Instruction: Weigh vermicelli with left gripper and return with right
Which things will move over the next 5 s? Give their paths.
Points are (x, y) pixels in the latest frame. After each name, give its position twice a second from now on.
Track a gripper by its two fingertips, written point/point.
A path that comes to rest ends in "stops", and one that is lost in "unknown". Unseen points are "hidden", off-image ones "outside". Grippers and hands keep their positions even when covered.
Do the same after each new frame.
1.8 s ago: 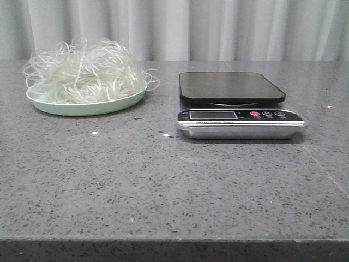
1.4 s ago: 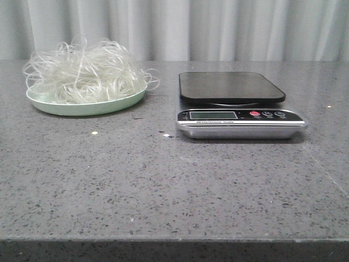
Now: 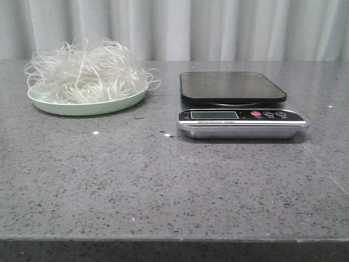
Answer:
white vermicelli bundle: (87, 75) (87, 75) (87, 75) (87, 75) (88, 76) (88, 76) (83, 59) (116, 11) (153, 16) (187, 37) (221, 57)
left black gripper: outside outside outside (80, 40)/(49, 38) (95, 77)/(67, 74) (89, 77)/(76, 77) (85, 46)/(75, 45) outside outside outside (234, 51)/(223, 52)

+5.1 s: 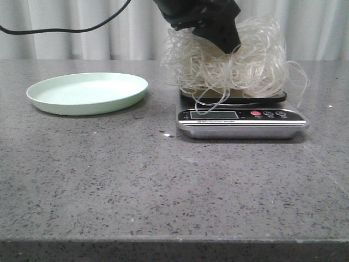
white vermicelli bundle: (228, 61) (227, 61) (227, 61) (227, 61) (227, 61) (227, 61) (227, 61) (227, 61) (226, 62) (225, 64) (221, 43)

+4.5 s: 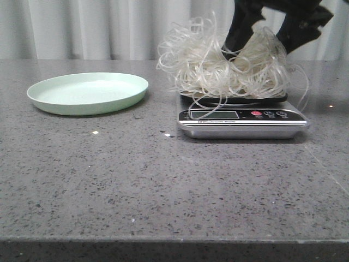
white vermicelli bundle: (225, 64) (221, 43) (217, 21) (213, 0) (117, 25) (92, 54) (87, 71) (88, 69) (91, 71) stops
right black gripper: (227, 58)/(275, 55) outside outside outside (103, 14)/(119, 11) (96, 37)/(114, 32) (85, 49)/(111, 44) (74, 40)/(114, 35) outside outside outside

